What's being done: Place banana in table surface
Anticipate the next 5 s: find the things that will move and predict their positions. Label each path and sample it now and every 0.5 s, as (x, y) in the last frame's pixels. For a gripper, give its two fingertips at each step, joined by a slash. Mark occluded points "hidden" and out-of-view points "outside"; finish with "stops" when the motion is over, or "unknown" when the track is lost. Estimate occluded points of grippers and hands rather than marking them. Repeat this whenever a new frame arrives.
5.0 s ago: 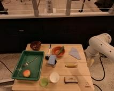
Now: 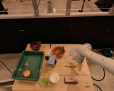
robot's right gripper: (79, 71)/(72, 61) (79, 70)/(73, 61) (79, 70)/(73, 60) (80, 70)/(74, 60) (80, 70)/(74, 60) (80, 70)/(75, 60) (81, 70)/(75, 60) (81, 70)/(75, 60) (80, 71)/(74, 61) (78, 71)/(73, 62) (75, 69)/(73, 65)

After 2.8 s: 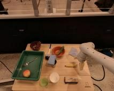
yellow banana: (71, 66) (71, 66) (71, 66) (71, 66) (72, 66) (72, 67) (72, 67) (72, 64) (73, 62) stops
robot's right gripper: (81, 70)/(75, 60) (81, 70)/(75, 60) (80, 70)/(75, 60) (79, 71)/(73, 61) (76, 70)/(73, 64) (74, 68)/(74, 67) (74, 67)/(73, 66) (74, 65)/(74, 64) (75, 61)/(75, 61) (76, 61)/(76, 60) (76, 62)/(76, 61)

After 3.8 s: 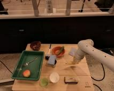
yellow banana: (73, 62) (73, 62) (73, 62) (73, 64) (72, 66) (72, 68) (71, 69) stops
robot's right gripper: (75, 62)/(75, 62) (76, 61)/(75, 60) (76, 61)/(75, 61) (76, 63)/(75, 63) (75, 65)/(74, 65) (74, 68)/(73, 67) (75, 71)/(71, 66) (77, 73)/(69, 63) (78, 72)/(70, 62) stops

